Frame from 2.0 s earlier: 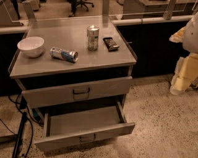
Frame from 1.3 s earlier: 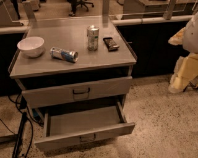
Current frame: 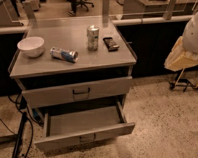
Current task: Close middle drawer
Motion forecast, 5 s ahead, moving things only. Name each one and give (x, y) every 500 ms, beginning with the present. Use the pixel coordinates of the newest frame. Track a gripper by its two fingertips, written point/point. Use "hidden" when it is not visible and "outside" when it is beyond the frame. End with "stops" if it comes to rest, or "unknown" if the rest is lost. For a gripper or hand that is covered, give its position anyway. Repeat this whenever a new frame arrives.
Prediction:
robot gripper: (166, 63)/(166, 66) (166, 68)/(166, 71) (159, 88)/(160, 91) (153, 106)/(153, 109) (151, 107)/(151, 110) (140, 112)/(140, 115) (131, 115)/(131, 118) (129, 118)/(129, 122) (125, 128)/(125, 131) (121, 132)/(122, 135) (117, 134)/(117, 137)

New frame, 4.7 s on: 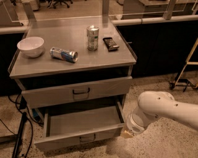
gray drawer with black handle: (85, 125) (85, 125) (85, 125) (85, 125) (85, 125) (85, 125) (85, 125) (85, 125) (84, 121) (83, 117) (83, 116)
robot gripper: (122, 132)/(122, 135) (115, 135)/(115, 138) (111, 136)/(111, 139) (108, 136)/(108, 139) (105, 134)/(105, 137) (103, 132)/(103, 135) (102, 132)/(103, 135) (103, 134)/(103, 136) (103, 127)/(101, 143) (105, 121)/(99, 148) (105, 120)/(99, 147)

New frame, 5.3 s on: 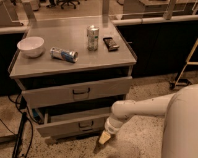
gray drawer with black handle: (83, 116) (83, 116) (83, 116) (83, 116) (83, 116) (83, 116) (83, 116) (83, 113) (82, 109) stops
robot gripper: (104, 125)/(101, 143) (101, 132)/(101, 135) (99, 127)/(99, 130) (99, 124)/(99, 126) (99, 122)/(99, 125) (98, 122)/(98, 124) (98, 122)/(98, 124) (99, 115)/(96, 133) (100, 109)/(94, 137) (99, 115)/(96, 132) (98, 116)/(98, 124)

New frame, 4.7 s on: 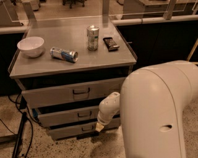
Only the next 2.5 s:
robot gripper: (99, 116)/(97, 130) (98, 116)/(98, 121) (98, 115)/(98, 117) (98, 114)/(98, 117) (98, 112)/(98, 120) (99, 110)/(97, 123)

